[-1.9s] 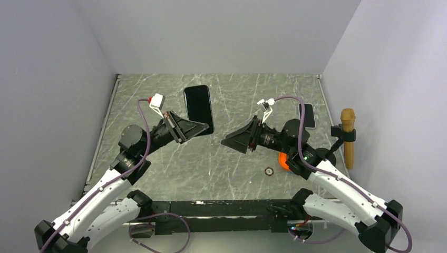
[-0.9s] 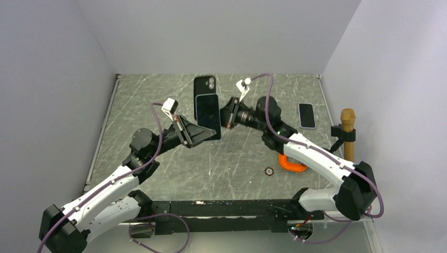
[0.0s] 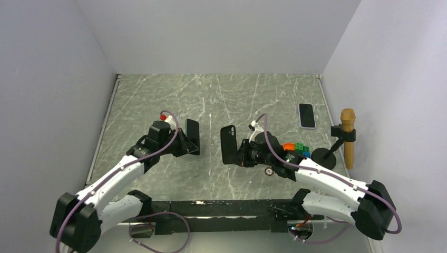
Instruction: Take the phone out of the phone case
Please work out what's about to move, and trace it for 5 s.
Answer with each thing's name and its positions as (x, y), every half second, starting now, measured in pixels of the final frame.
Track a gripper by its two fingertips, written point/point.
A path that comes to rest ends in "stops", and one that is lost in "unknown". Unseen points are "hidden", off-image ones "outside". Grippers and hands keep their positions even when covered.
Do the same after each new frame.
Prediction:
black phone: (193, 137) (186, 136) (162, 129) (155, 108) (153, 98) (153, 98) (153, 98) hidden hidden hidden hidden
black phone case: (229, 145) (232, 143) (233, 143) (235, 144) (235, 145) (232, 146) (229, 141) (222, 128) (219, 127) stops
robot's left gripper: (196, 148)/(197, 148) (191, 146)/(192, 146) (169, 133)/(170, 132) (159, 102)/(159, 101) (160, 100)/(161, 96) (156, 109)/(160, 92) (174, 142)/(184, 127) (172, 107)/(187, 102) (165, 104)/(183, 103) (160, 106)/(178, 104) (158, 104)/(176, 102)
robot's right gripper: (231, 159)/(232, 159) (233, 159)/(234, 159) (234, 159)/(235, 159) (235, 159)/(236, 159) (235, 160)/(237, 161) (232, 162)/(234, 162) (232, 167)/(233, 167) (224, 140)/(225, 141) (218, 131)/(219, 131) (219, 140)/(230, 144) (258, 129)/(275, 129)

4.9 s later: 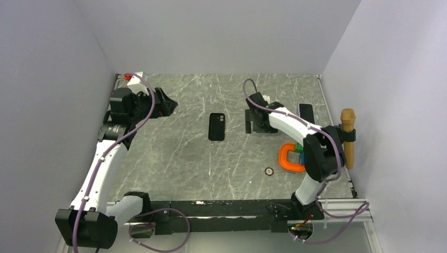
phone in lavender case: (307, 116) (307, 116) hidden (301, 112) (287, 107) (282, 105) (282, 105) (282, 105) (282, 105) (278, 96) (272, 94)
robot's right gripper: (253, 132)/(271, 132) (297, 113)/(300, 113) (316, 115)/(319, 114) (316, 114)/(319, 114) (294, 111)/(301, 113) (280, 97)/(292, 109) (275, 96)/(285, 110) (276, 101)/(286, 115) (277, 100)/(286, 112) (286, 97)/(286, 97) (275, 105)/(290, 112)

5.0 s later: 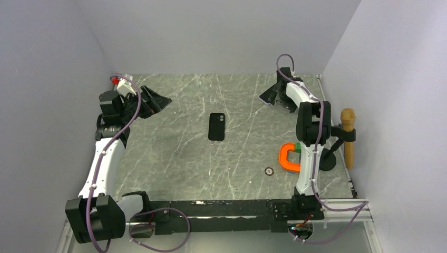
phone in lavender case: (272, 94) (272, 94) (272, 93) (273, 94) (276, 95) (278, 97) (276, 108) (269, 121) (242, 134) (209, 147) (206, 149)
robot's left gripper: (158, 105)/(170, 99) (158, 105)/(170, 99) (158, 105)/(170, 100) (158, 105)/(170, 99) (158, 106)/(170, 100) (159, 106)/(170, 100) (159, 107)/(170, 100) (170, 112)/(181, 107) (192, 124)/(202, 121) (183, 133)/(193, 128) (187, 139)/(196, 135)
robot's right gripper: (275, 105)/(291, 112) (269, 81)/(284, 90) (259, 92)/(274, 97) (267, 96)/(282, 102) (271, 94)/(285, 102) (274, 94)/(285, 101) (271, 103)/(284, 109) (264, 116)/(276, 122) (226, 131)/(238, 132) (201, 146)/(212, 144) (198, 147)/(209, 145)

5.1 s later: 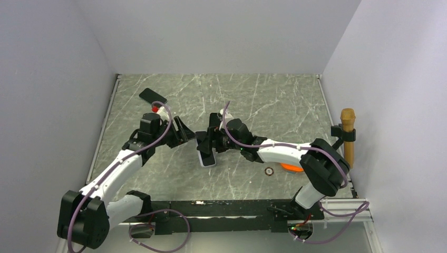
phone in lavender case: (206, 149) (207, 155) (208, 162) (209, 167) (208, 167) (211, 161) (220, 149) (226, 141) (228, 139) (232, 136) (232, 136)
robot's left gripper: (187, 140)/(197, 135) (201, 138)/(202, 137) (209, 141)/(210, 142) (217, 156)/(217, 157) (218, 156)/(218, 157) (217, 146)/(218, 153) (209, 139)/(214, 143) (220, 143)/(220, 144) (221, 143)/(221, 143) (207, 133)/(214, 140) (212, 143)/(214, 146)
robot's right gripper: (198, 147)/(209, 145) (196, 149)/(208, 146) (211, 155)/(225, 146) (219, 161)/(220, 157) (213, 168)/(213, 166) (216, 162)/(216, 161) (229, 147)/(229, 146) (228, 141)/(228, 140) (228, 134)/(228, 134) (236, 129)/(236, 129) (234, 131)/(234, 130)

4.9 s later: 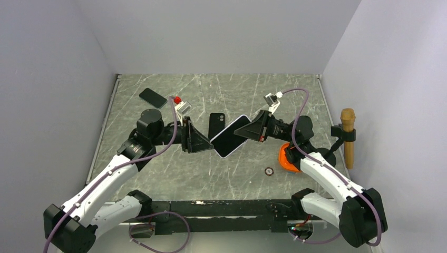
phone in lavender case: (231, 136) (233, 136) (233, 133) (232, 126) (231, 122) (229, 118) (225, 115) stops
robot's left gripper: (212, 142)/(214, 146) (217, 147)/(217, 147) (218, 146)/(217, 146) (218, 142)/(218, 142) (215, 139)/(215, 139) (209, 140)/(211, 147) (218, 142)/(219, 149) (220, 137)/(221, 145) (222, 139)/(222, 139) (221, 136)/(222, 138) (222, 132)/(222, 135)
robot's right gripper: (234, 131)/(234, 130) (235, 131)/(235, 131) (235, 127)/(234, 127) (231, 118)/(229, 118) (225, 112)/(224, 113) (227, 106)/(226, 106) (224, 103)/(223, 103) (223, 106)/(222, 106) (222, 106)/(221, 106) (224, 106)/(222, 107) (227, 102)/(225, 104)

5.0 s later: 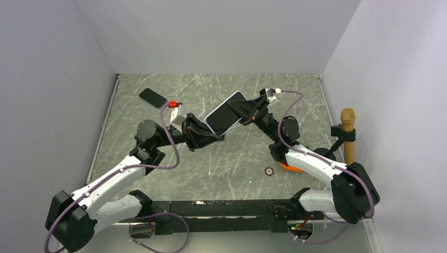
phone in lavender case: (226, 113) (227, 111) (228, 108) (230, 108) (232, 115) (232, 116) (233, 117) (236, 120) (236, 118) (233, 116) (233, 115)
robot's left gripper: (222, 132)/(222, 135) (223, 130)/(223, 133) (222, 124)/(223, 127) (219, 123)/(221, 125) (210, 144)/(214, 154) (212, 137)/(214, 146) (220, 135)/(220, 137) (216, 131)/(216, 131) (214, 133)/(212, 146) (220, 132)/(220, 138) (222, 134)/(222, 134)

